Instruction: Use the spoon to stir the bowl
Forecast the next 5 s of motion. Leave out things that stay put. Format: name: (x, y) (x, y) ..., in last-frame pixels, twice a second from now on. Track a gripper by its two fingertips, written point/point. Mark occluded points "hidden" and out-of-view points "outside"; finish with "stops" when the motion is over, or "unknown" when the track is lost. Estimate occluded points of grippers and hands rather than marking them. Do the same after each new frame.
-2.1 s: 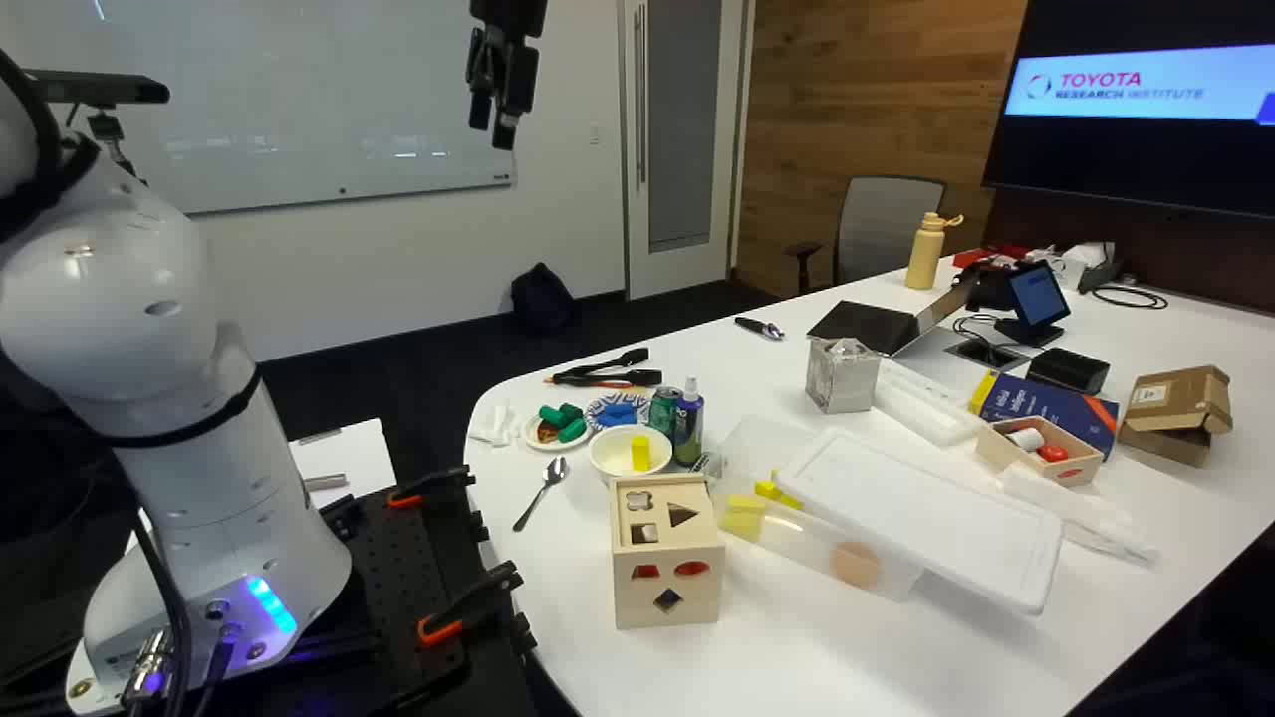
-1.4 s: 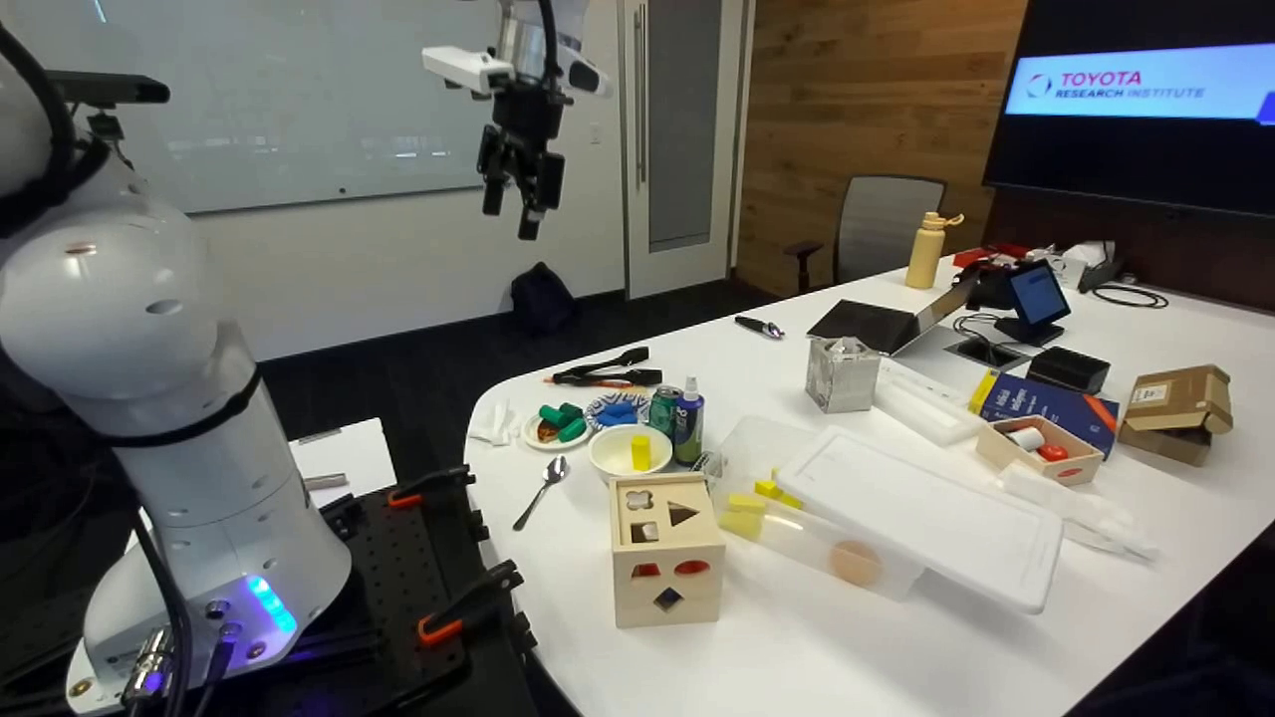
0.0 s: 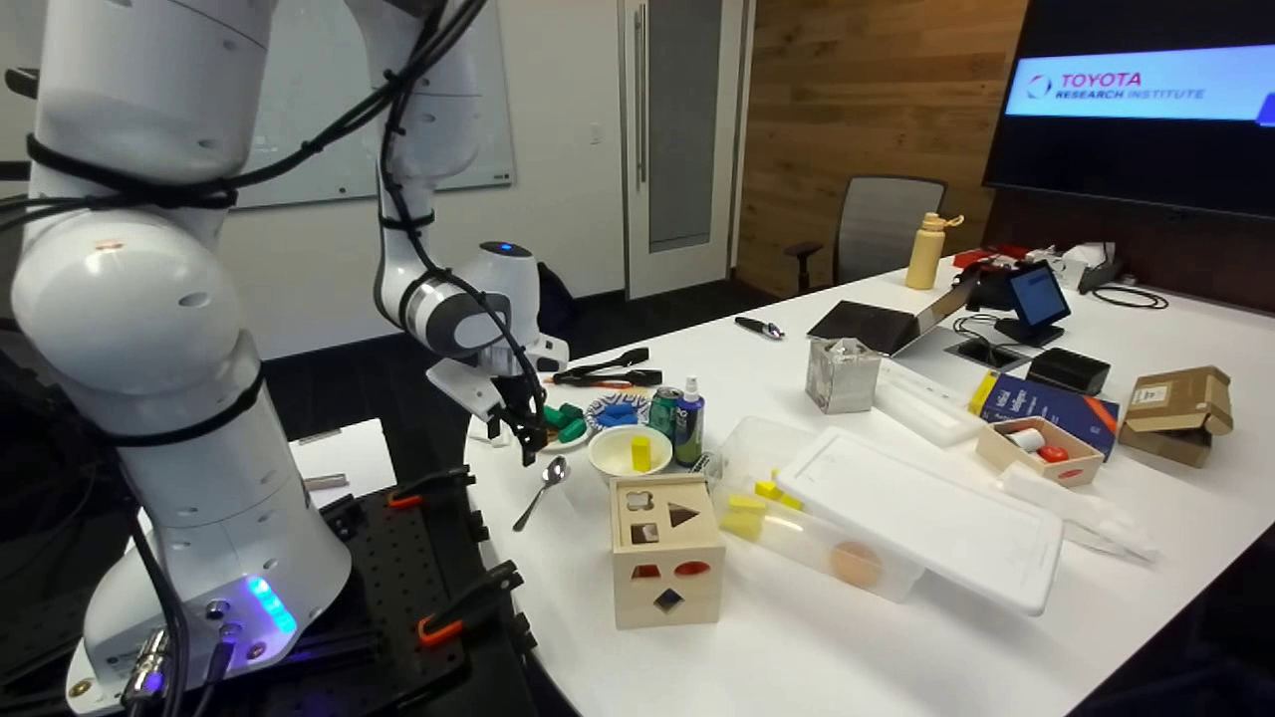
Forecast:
metal spoon: (544, 490) (544, 490) (544, 490) (543, 490) (542, 490) (547, 468) (584, 436) (616, 453) (623, 463) stops
gripper: (530, 461)/(497, 437) (538, 492)/(505, 466) (538, 511)/(507, 486) (532, 514)/(520, 504) (526, 508)/(521, 504) (529, 492)/(523, 487) (569, 448)/(563, 444) (604, 459)/(598, 456) (608, 476)/(602, 475) (618, 473)/(603, 470) (623, 464)/(595, 451)

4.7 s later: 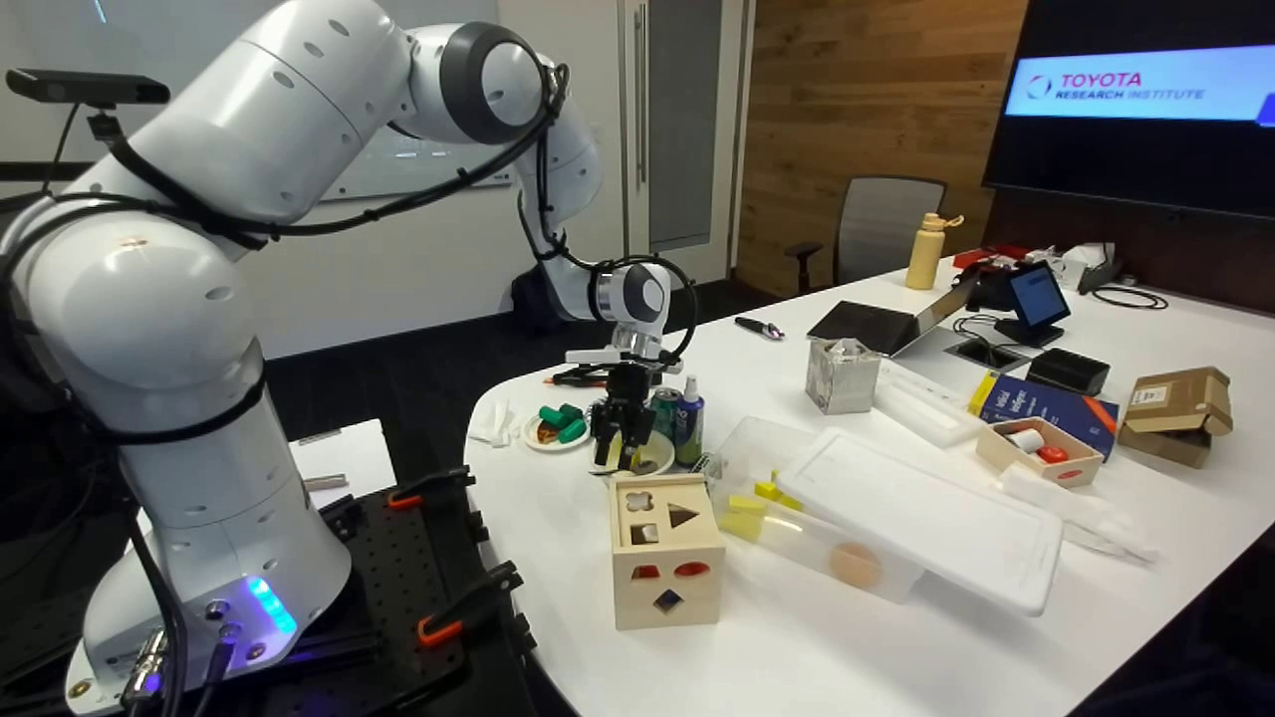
metal spoon: (624, 464) (624, 465) (624, 466) (625, 467) (627, 468) (624, 463) (612, 459) (604, 455) stops
gripper: (623, 469)/(602, 465) (618, 468)/(592, 449) (610, 486)/(588, 459) (602, 489)/(587, 470) (597, 483)/(592, 477) (599, 474)/(594, 468) (578, 461)/(573, 455) (573, 462)/(569, 455) (579, 465)/(574, 459) (571, 475)/(566, 470) (569, 466)/(563, 459)

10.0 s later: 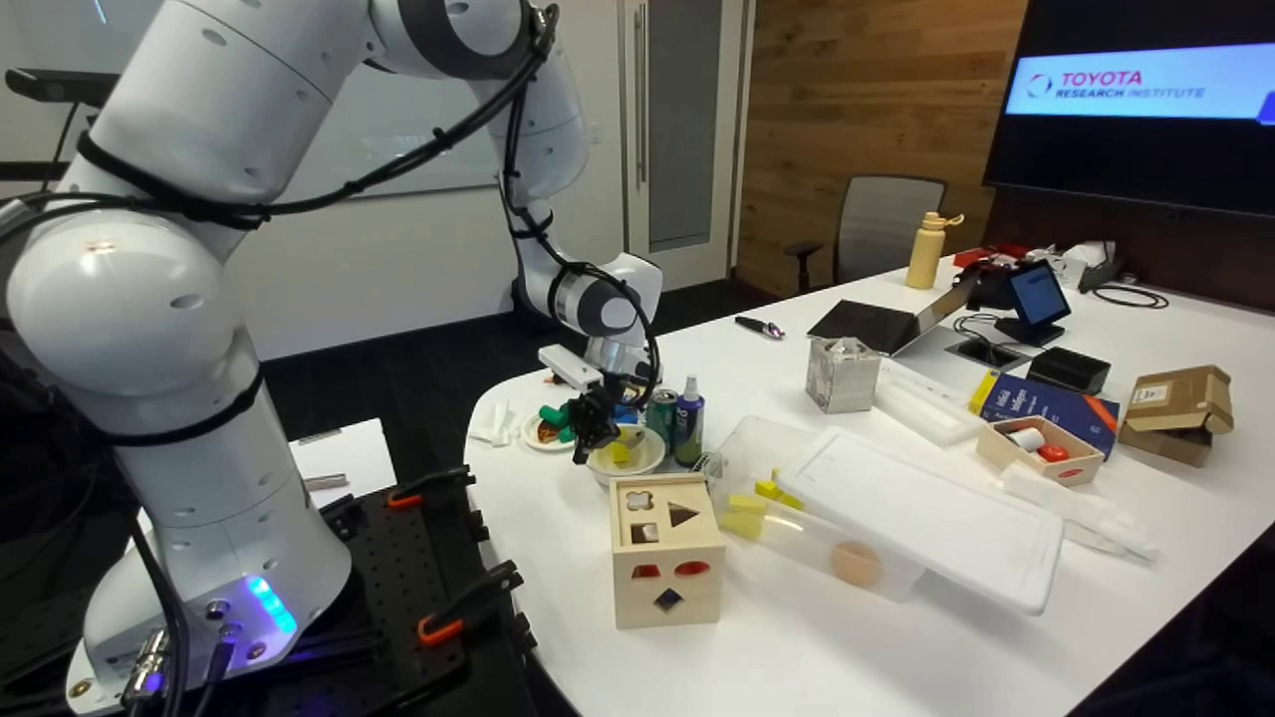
metal spoon: (606, 456) (606, 462) (606, 463) (608, 458) (612, 458) (599, 458) (590, 452) (591, 448) (557, 417) (532, 420) (538, 470)
gripper: (580, 464)/(580, 464) (576, 469)/(575, 469) (581, 483)/(581, 482) (579, 468)/(578, 467) (582, 469)/(582, 469) (564, 475)/(564, 474) (553, 468)/(553, 467) (561, 466)/(561, 465) (532, 435)/(532, 434) (478, 425)/(478, 424) (495, 486)/(494, 485)

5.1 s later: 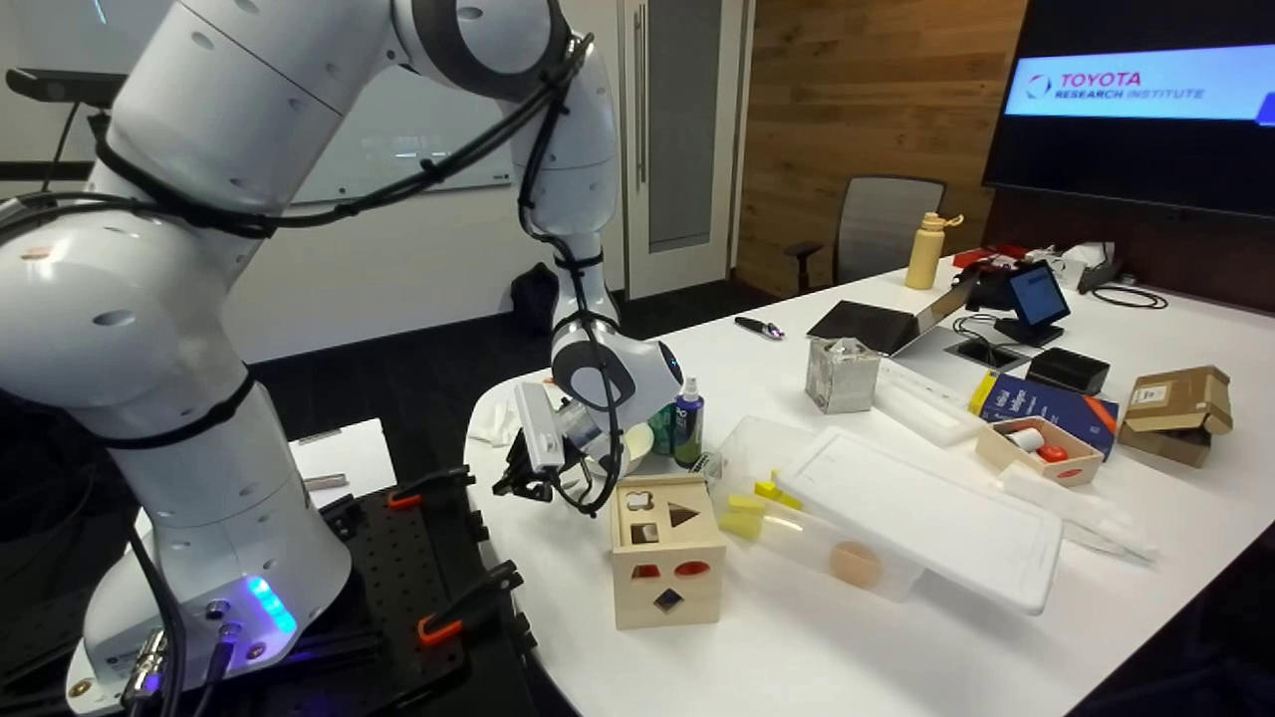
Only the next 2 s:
gripper: (499, 493)/(499, 492) (513, 509)/(510, 495) (527, 526)/(518, 485) (546, 480)/(526, 443) (555, 408)/(530, 385)

